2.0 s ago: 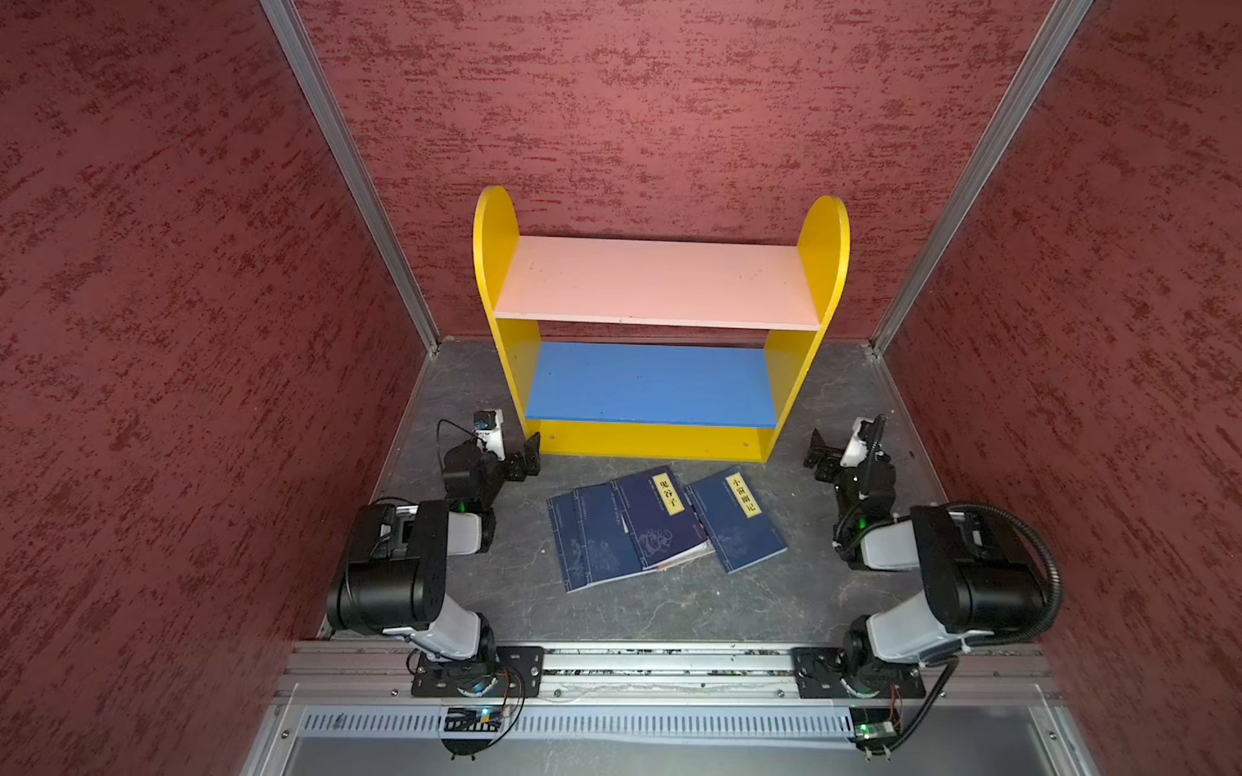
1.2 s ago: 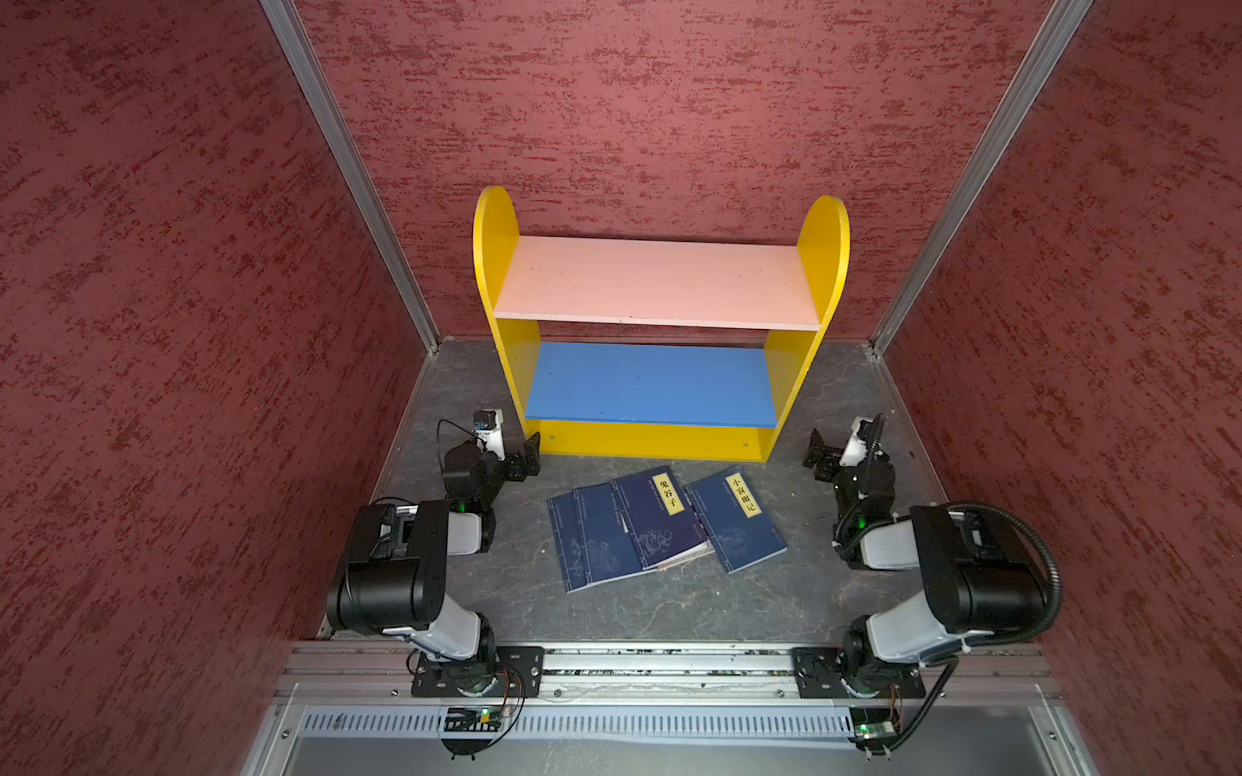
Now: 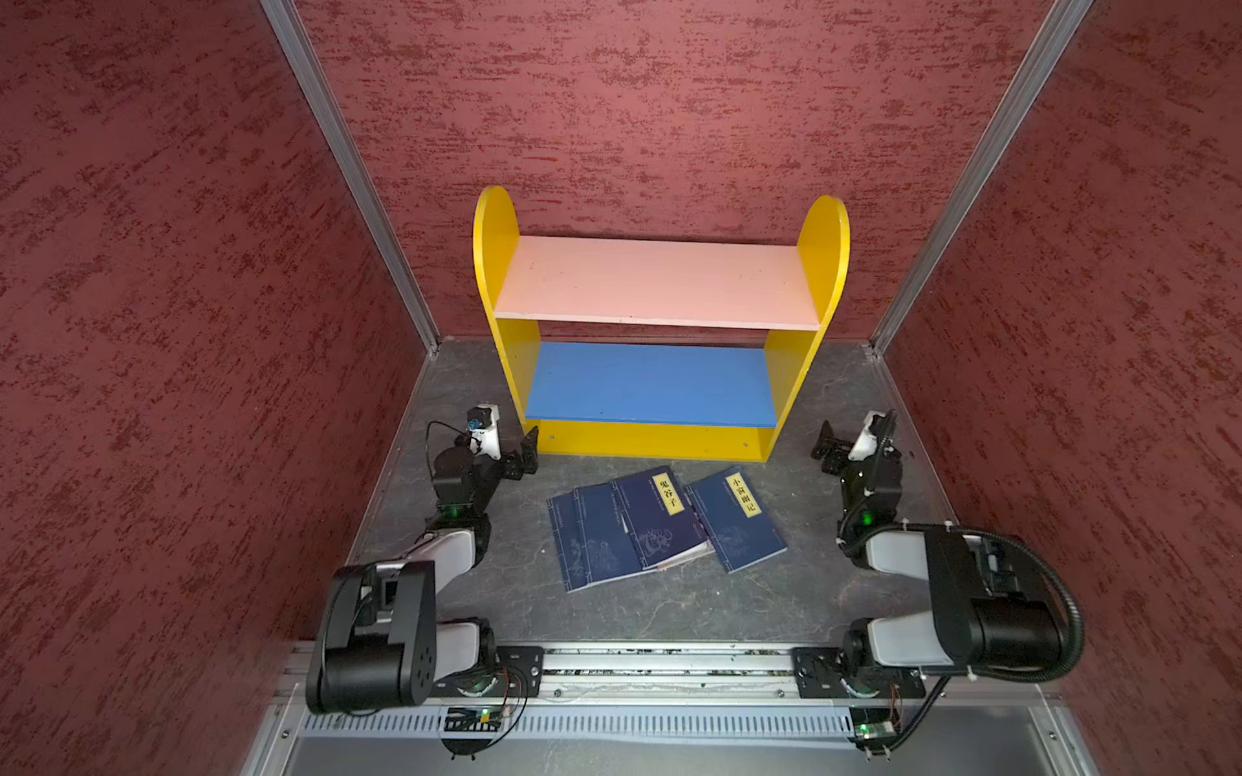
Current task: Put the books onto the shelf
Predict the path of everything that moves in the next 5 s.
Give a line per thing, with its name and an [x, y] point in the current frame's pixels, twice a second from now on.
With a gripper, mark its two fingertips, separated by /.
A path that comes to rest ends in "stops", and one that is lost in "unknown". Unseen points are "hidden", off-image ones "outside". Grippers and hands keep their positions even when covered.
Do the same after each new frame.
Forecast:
robot's left gripper: [491, 425]/[536, 429] [491, 429]/[537, 435] [510, 443]/[558, 446] [577, 495]/[618, 498] [606, 513]/[645, 514] [619, 520]/[655, 518] [616, 526]/[651, 523] [614, 529]/[650, 525] [620, 533]/[654, 525] [623, 532]/[656, 522] [621, 527]/[648, 516]
robot's right gripper: [827, 423]/[873, 436] [874, 396]/[920, 426] [831, 442]/[866, 474] [766, 501]/[794, 526] [724, 532]/[748, 543] [704, 523]/[727, 530] [694, 512]/[718, 516] [689, 511]/[713, 514] [677, 505]/[701, 508] [668, 515]/[691, 517] [658, 521]/[680, 522]

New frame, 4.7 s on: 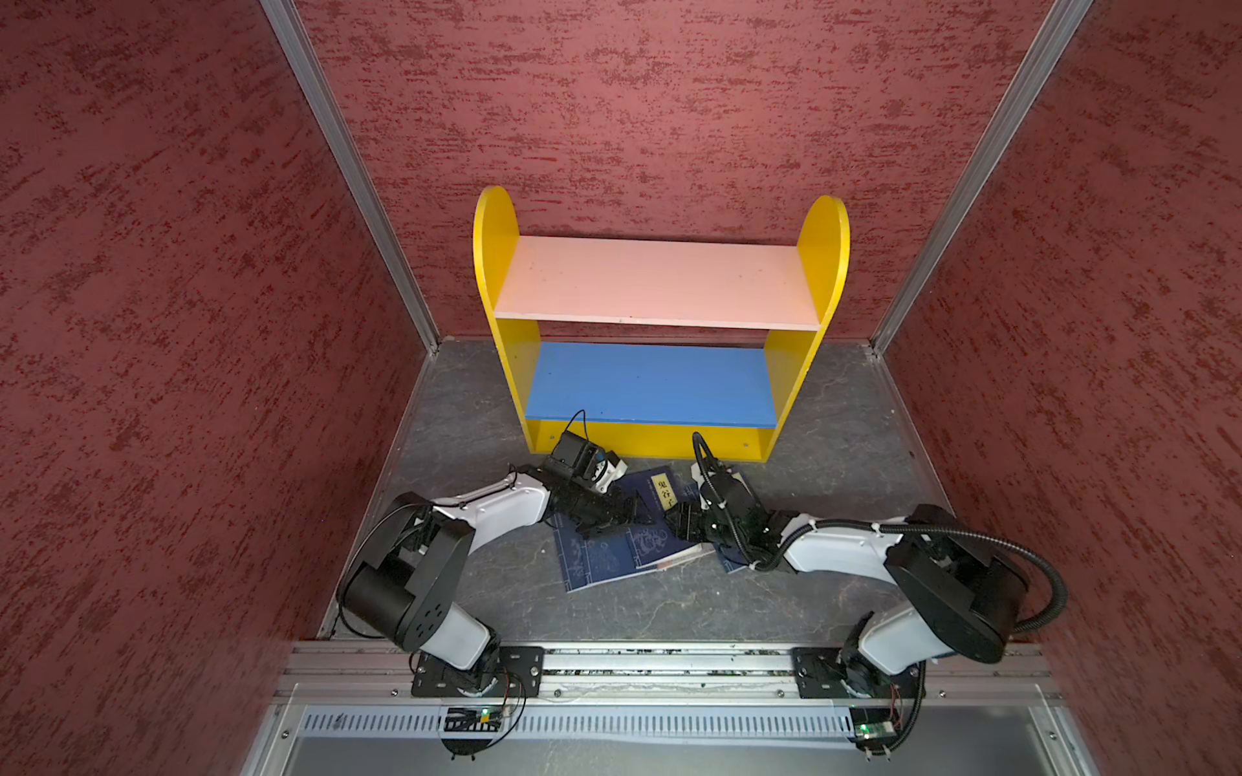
dark navy book with yellow label: [652, 516] [648, 513] [643, 511] [640, 502] [632, 482] [619, 450] [604, 426] [589, 402] stops
robot's left gripper: [623, 532]/[655, 521] [622, 525]/[642, 515] [628, 524]/[636, 521] [625, 519]/[628, 518] [623, 512]/[626, 511] [602, 457]/[604, 456] [588, 431]/[590, 429] [583, 418]/[585, 416] stops
robot's right gripper: [664, 518]/[687, 519] [655, 522]/[677, 523] [648, 522]/[669, 524] [645, 515]/[670, 518] [662, 501]/[685, 504] [671, 490]/[689, 496] [638, 479]/[649, 491] [608, 457]/[615, 472] [608, 449]/[614, 464] [598, 437]/[605, 453] [596, 427]/[599, 438]

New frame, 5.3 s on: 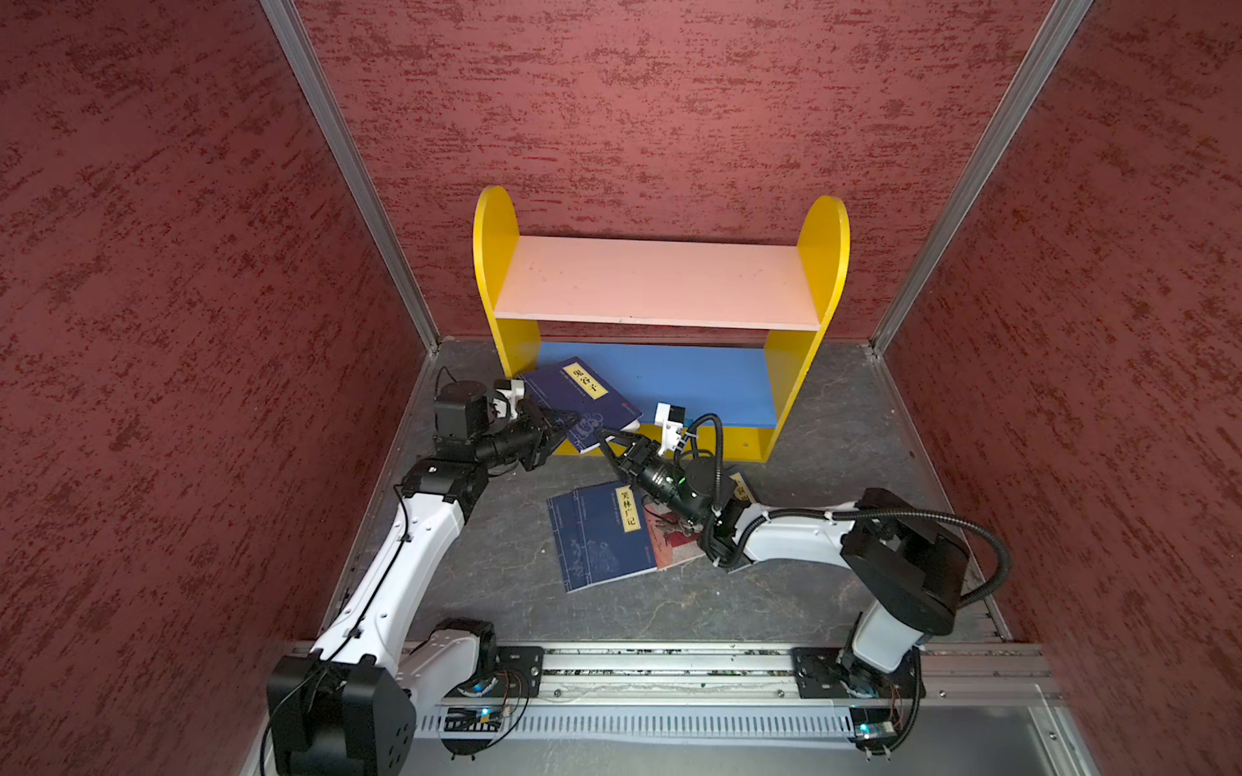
dark navy book with yellow label: [580, 404] [582, 407] [592, 413] [602, 419] [602, 429] [592, 435] [588, 425] [586, 417] [584, 409] [588, 390] [582, 388]
robot's left gripper: [577, 420]/[578, 417] [580, 424]/[581, 421] [572, 436]/[581, 416] [531, 431]/[541, 410] [540, 428]/[546, 414] [558, 432]/[559, 428] [554, 420]/[554, 418] [550, 417]/[551, 415] [527, 430]/[536, 406] [506, 433]/[514, 409] [508, 434]/[516, 410]
robot's right gripper: [600, 428]/[600, 432] [602, 425]/[603, 432] [606, 427]/[606, 429] [631, 430]/[631, 431] [634, 445]/[634, 446] [625, 444]/[625, 444] [621, 435]/[622, 442] [617, 430]/[617, 433] [617, 416]/[618, 417] [624, 398]/[624, 400] [616, 393]/[617, 394]

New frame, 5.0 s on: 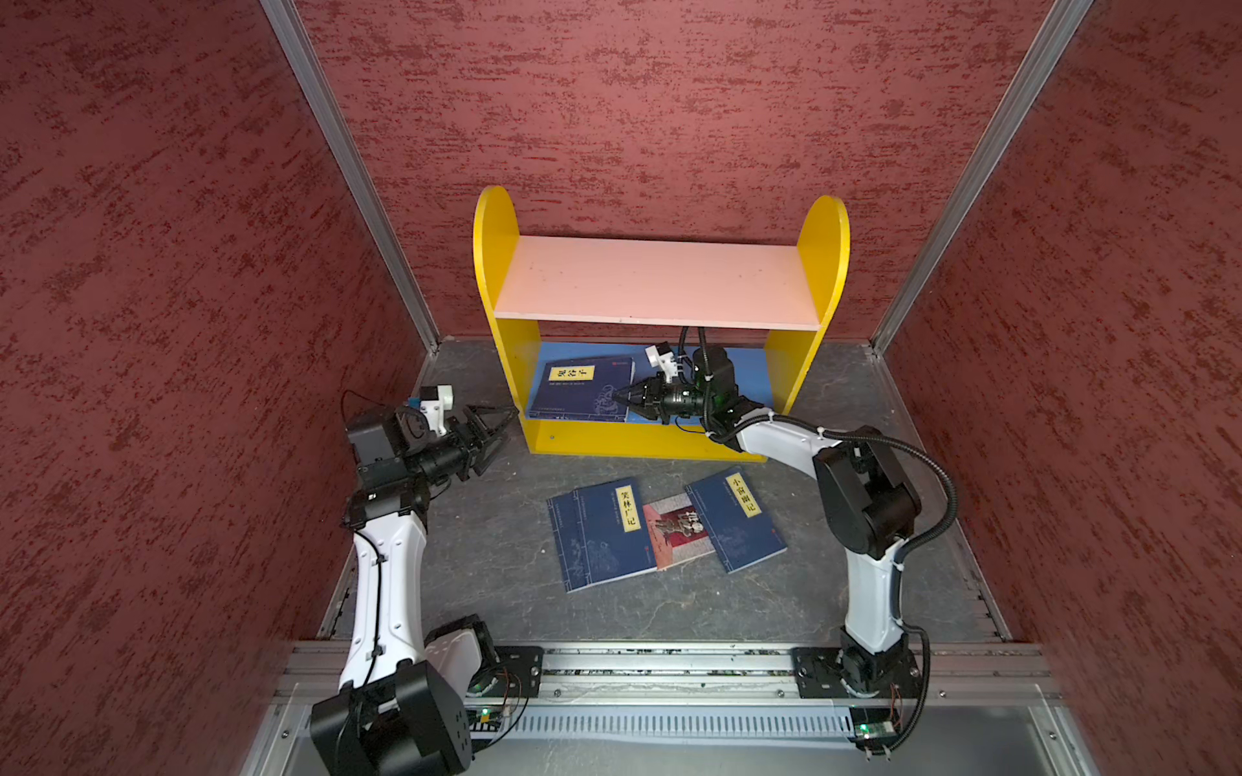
robot's right gripper: [616, 393]/[617, 394] [611, 386]/[612, 387] [613, 383]/[621, 391] [622, 371]/[638, 381] [628, 369]/[645, 378] [623, 372]/[633, 378] [616, 374]/[627, 379] [613, 374]/[624, 379] [615, 383]/[629, 390] [613, 389]/[625, 396] [610, 392]/[622, 399]

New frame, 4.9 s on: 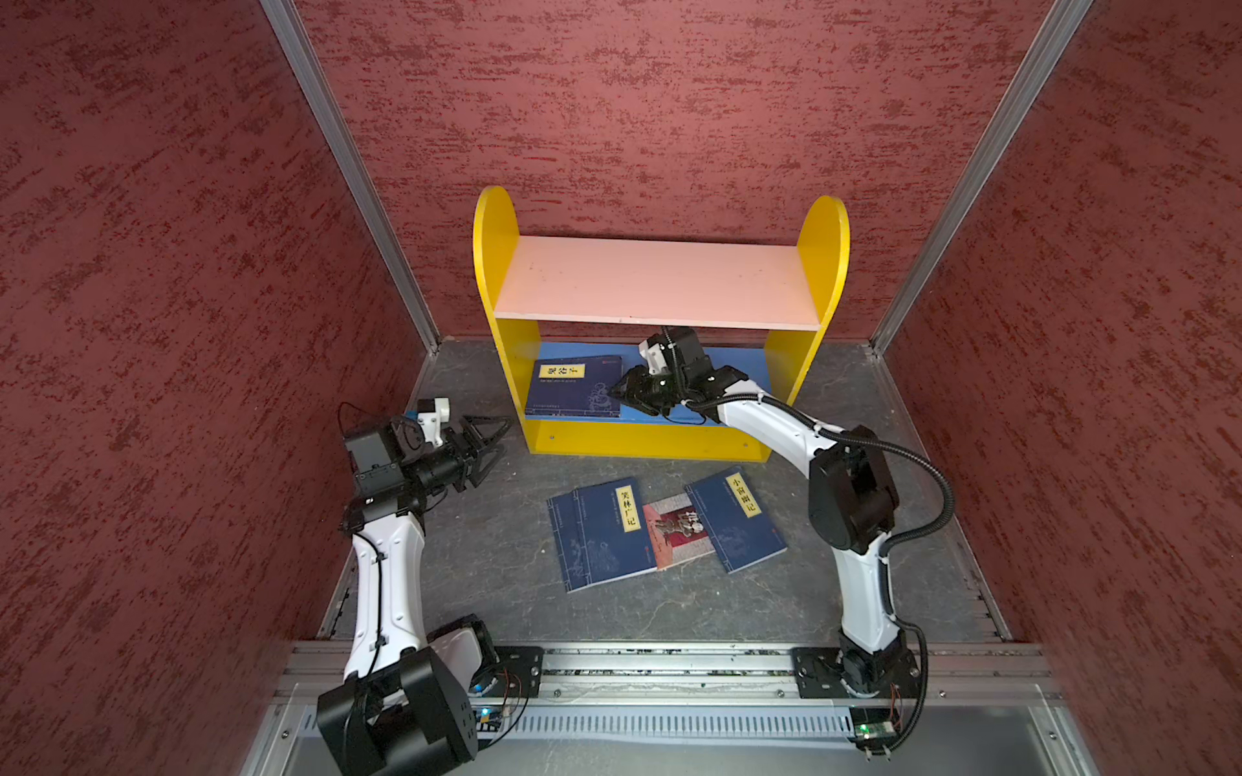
robot's left gripper: [504, 446]/[511, 421] [505, 447]/[511, 421] [505, 470]/[513, 436] [535, 493]/[554, 464] [563, 527]/[593, 509] [575, 537]/[606, 523] [584, 543]/[614, 528] [589, 543]/[617, 528] [587, 539]/[614, 521] [592, 522]/[612, 505] [598, 523]/[606, 515]
robot's right gripper: [610, 392]/[622, 399] [608, 390]/[623, 398] [638, 410]/[658, 418] [673, 472]/[691, 477] [651, 531]/[669, 535] [645, 533]/[662, 537] [640, 531]/[653, 534] stops

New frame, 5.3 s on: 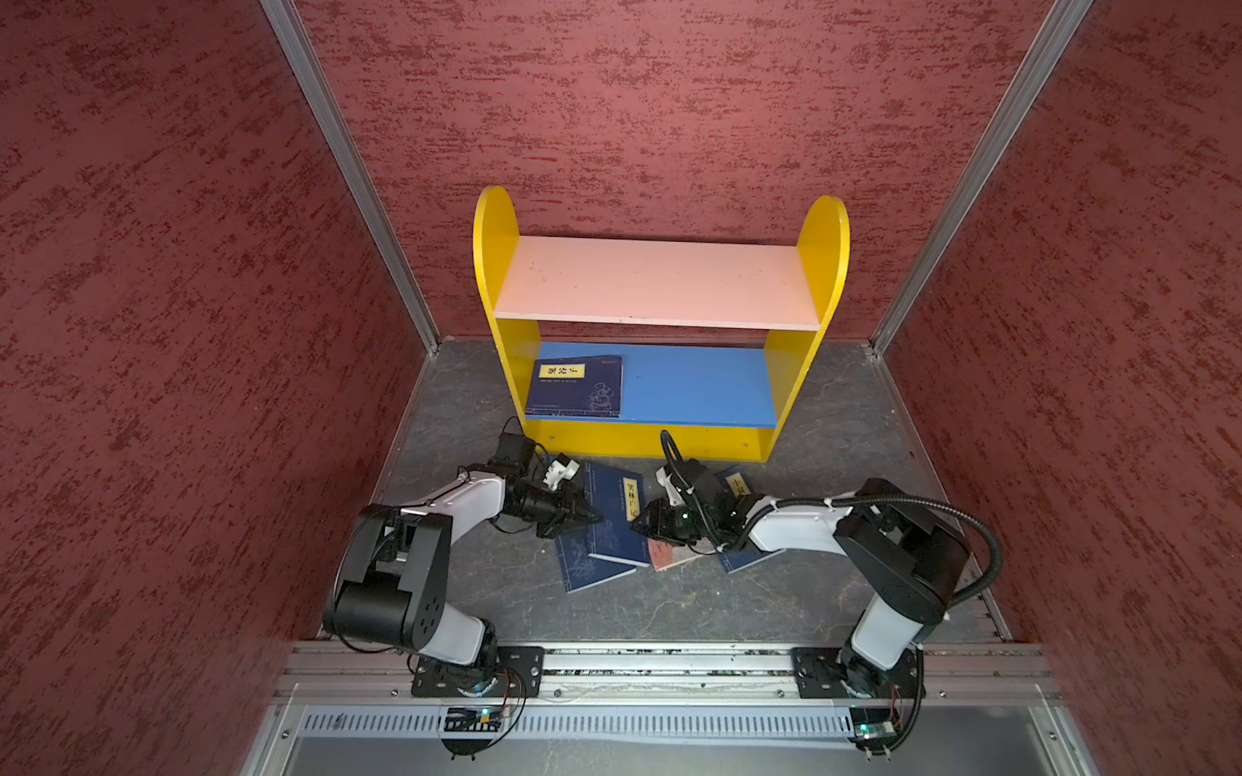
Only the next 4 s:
blue book with yellow label: [617, 514] [621, 505] [624, 482] [614, 453] [601, 422] [593, 405] stops
robot's left gripper: [600, 521]/[602, 520] [601, 512]/[603, 510] [603, 498]/[605, 497] [598, 465]/[600, 464] [584, 440]/[586, 439] [581, 421]/[583, 418] [582, 422]/[583, 419] [582, 428]/[584, 425] [577, 433]/[581, 423]
robot's right gripper: [631, 528]/[645, 532] [640, 511]/[657, 515] [664, 484]/[682, 489] [673, 469]/[688, 477] [647, 470]/[659, 482] [618, 459]/[625, 473] [603, 442]/[609, 455] [604, 437]/[605, 444] [607, 435]/[608, 436]

